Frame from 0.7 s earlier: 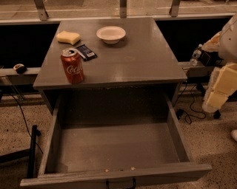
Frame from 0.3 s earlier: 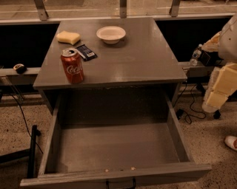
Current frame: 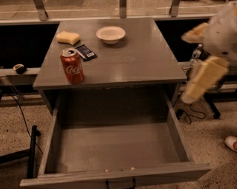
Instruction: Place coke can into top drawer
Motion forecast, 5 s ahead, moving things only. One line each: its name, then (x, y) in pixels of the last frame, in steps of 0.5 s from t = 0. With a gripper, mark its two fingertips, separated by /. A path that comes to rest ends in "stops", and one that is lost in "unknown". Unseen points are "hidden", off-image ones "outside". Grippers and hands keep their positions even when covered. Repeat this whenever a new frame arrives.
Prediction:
red coke can: (73, 66) (73, 66) (73, 66) (73, 66) (73, 66) (73, 66) (73, 66) (73, 66) (72, 66) (71, 65) (81, 74)
robot gripper: (186, 100)/(183, 38) (142, 91)/(136, 25) (125, 88)/(117, 21) (118, 86)/(112, 22) (104, 80)/(104, 25) (91, 73)/(96, 29) (81, 72)/(87, 34) (72, 73)/(75, 41) (67, 70)/(70, 47) (66, 68)/(70, 47) (76, 80)/(79, 56)

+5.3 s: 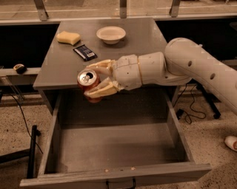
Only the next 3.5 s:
red coke can: (90, 86) (103, 96) (116, 106) (121, 112) (124, 117) (125, 118) stops
robot gripper: (85, 94)/(86, 68) (98, 103)/(99, 80) (111, 112)/(113, 92) (116, 117)/(118, 98) (120, 122)/(123, 103) (121, 124)/(123, 105) (124, 131)/(128, 99) (126, 137)/(133, 93)

